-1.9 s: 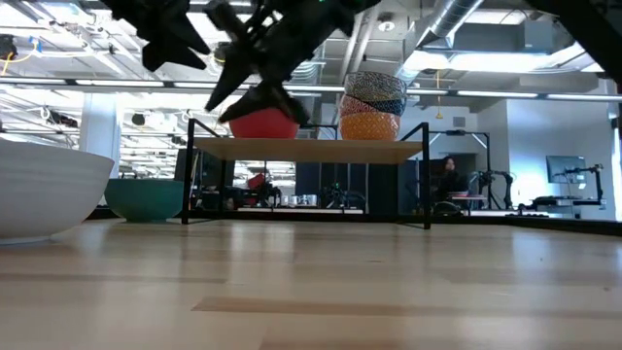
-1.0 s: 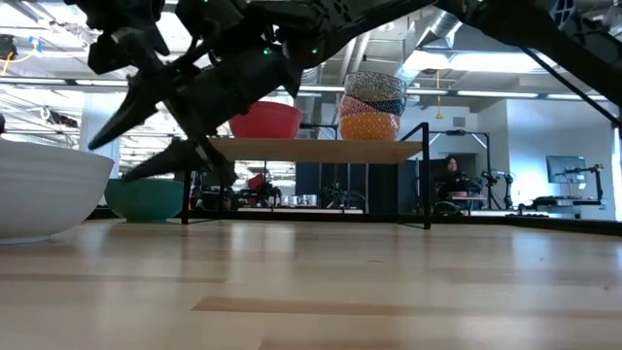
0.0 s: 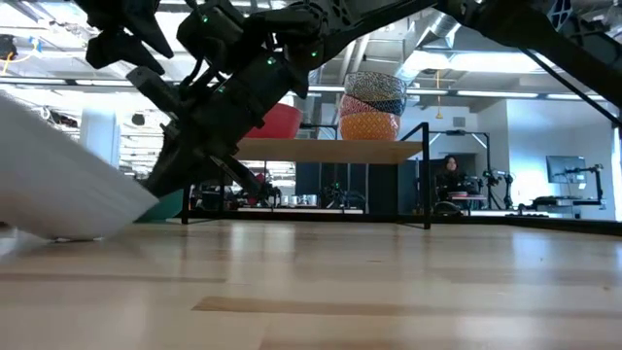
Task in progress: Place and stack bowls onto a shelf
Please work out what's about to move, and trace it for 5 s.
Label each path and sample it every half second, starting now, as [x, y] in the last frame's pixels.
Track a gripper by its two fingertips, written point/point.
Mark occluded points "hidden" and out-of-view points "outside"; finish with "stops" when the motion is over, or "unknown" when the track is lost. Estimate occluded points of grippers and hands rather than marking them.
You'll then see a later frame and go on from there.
white bowl: [58, 173] [156, 186] [208, 192] [218, 195] [198, 197] [215, 116] [254, 70] [264, 93] [264, 108] stops
robot's left gripper: [164, 71]/[171, 57] [167, 70]/[173, 56] [179, 124]/[182, 115] [196, 159]/[198, 154] [186, 195]/[186, 195] [207, 120]/[207, 120] [237, 53]/[237, 53] [249, 92]/[249, 92] [253, 100]/[254, 100] [254, 87]/[261, 82] [269, 94]/[275, 90]
robot's right gripper: [144, 194]/[148, 196] [216, 157]/[216, 157] [248, 153]/[251, 154] [260, 70]/[279, 87] [269, 31]/[283, 48] [283, 18]/[294, 32] [286, 5]/[296, 19] [293, 20]/[303, 32] [306, 26]/[316, 37] [323, 37]/[333, 50] [330, 46]/[340, 57]

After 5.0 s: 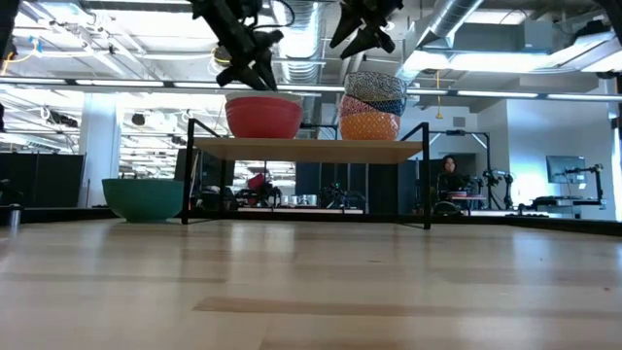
robot's left gripper: [269, 94]/[275, 90] [269, 99]/[275, 95] [257, 75]/[262, 72] [221, 46]/[225, 41] [198, 35]/[200, 28] [195, 39]/[196, 31] [200, 33]/[201, 24] [189, 23]/[190, 10] outside outside outside
robot's right gripper: [330, 46]/[340, 57] [326, 39]/[336, 52] [310, 17]/[321, 34] outside/[275, 18] [233, 2]/[246, 21] [204, 18]/[221, 41] [199, 13]/[216, 37] outside/[175, 15] outside/[93, 9] outside/[18, 26] outside/[43, 79]

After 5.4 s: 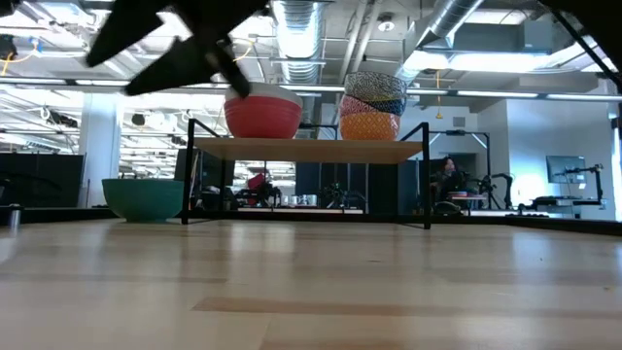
blue bowl: hidden hidden hidden [38, 121] [95, 66] [197, 27] [260, 25] [270, 46] [273, 69] [273, 84] [270, 95]
robot's left gripper: outside outside outside [93, 129]/[93, 129] [142, 67]/[142, 67] [182, 5]/outside outside [180, 39]/[187, 36] [210, 67]/[216, 63] [217, 71]/[222, 67] [216, 70]/[222, 65]
robot's right gripper: [88, 59]/[125, 91] [119, 48]/[153, 80] [119, 45]/[156, 81] [135, 68]/[173, 99] [180, 111]/[197, 124] [234, 86]/[236, 87] [281, 49]/[282, 50] [287, 78]/[288, 79] [285, 92]/[287, 94] [282, 89]/[289, 96] [278, 76]/[286, 84]

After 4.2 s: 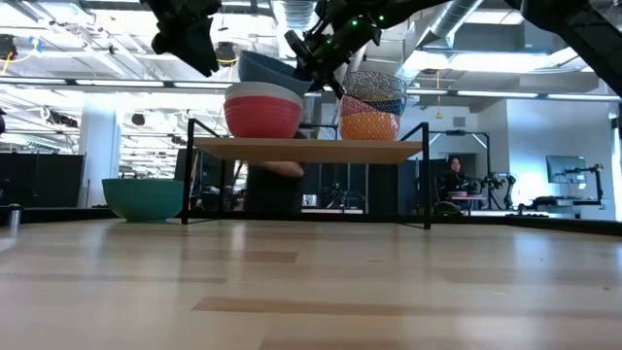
white bowl: [263, 108] [264, 108] [266, 108] [266, 108] [266, 108] [266, 108] [266, 108] [282, 111] stops
blue bowl: [275, 78] [272, 88] [269, 99] [267, 104] [267, 99] [267, 99] [267, 99] [282, 105] stops
green bowl: [145, 199] [145, 199] [145, 199] [145, 199] [145, 199] [145, 199] [145, 199] [145, 199] [145, 199] [114, 194] [116, 144]
red bowl: [263, 118] [264, 118] [265, 118] [265, 118] [265, 118] [265, 118] [265, 118] [282, 119] stops
robot's left gripper: [211, 74]/[217, 70] [217, 70]/[223, 66] [214, 72]/[220, 69] [213, 79]/[219, 75] [200, 126]/[207, 122] [178, 136]/[183, 130] [146, 157]/[152, 157] [139, 180]/[147, 181] [134, 194]/[139, 195] [130, 184]/[130, 184] [136, 133]/[136, 133]
robot's right gripper: [285, 92]/[288, 94] [278, 81]/[288, 91] [280, 80]/[284, 84] [288, 96]/[290, 97] [287, 69]/[290, 73] [303, 45]/[308, 51] [303, 47]/[308, 53] [306, 53]/[311, 59] [308, 56]/[313, 62] [301, 39]/[305, 46] outside/[315, 8]

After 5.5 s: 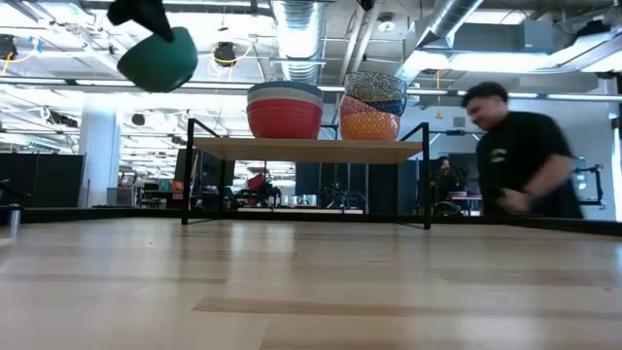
green bowl: [158, 61] [224, 57] [277, 56] [280, 68] [282, 76] [282, 79] [282, 84] [282, 89] stops
robot's left gripper: [173, 42]/[173, 42] [228, 7]/[228, 7] [271, 50]/[271, 50] [273, 64]/[272, 63] [264, 56]/[261, 54] [250, 27]/[249, 19] [217, 28]/[217, 19] [211, 16]/[212, 7] [214, 8]/outside outside [203, 21]/[203, 20]
robot's right gripper: outside outside outside outside [333, 2]/[337, 8] [286, 41]/[291, 46] [263, 64]/[269, 68] [275, 50]/[281, 53] [304, 1]/[309, 6] outside outside

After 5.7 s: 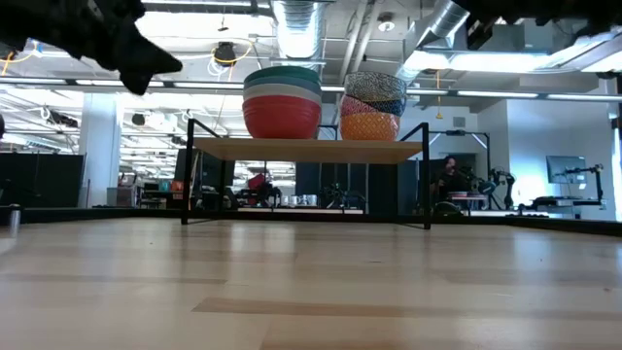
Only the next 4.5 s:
robot's left gripper: [180, 61]/[180, 61] [162, 47]/[162, 47] [164, 51]/[164, 51] [165, 64]/[165, 64] [167, 82]/[167, 82] [161, 95]/[161, 95] stops
robot's right gripper: outside [450, 28]/[450, 28] [464, 40]/[463, 41] [497, 39]/[497, 40] [499, 61]/[498, 62] [500, 60]/[498, 62] [501, 80]/[499, 82] [503, 94]/[501, 96] stops

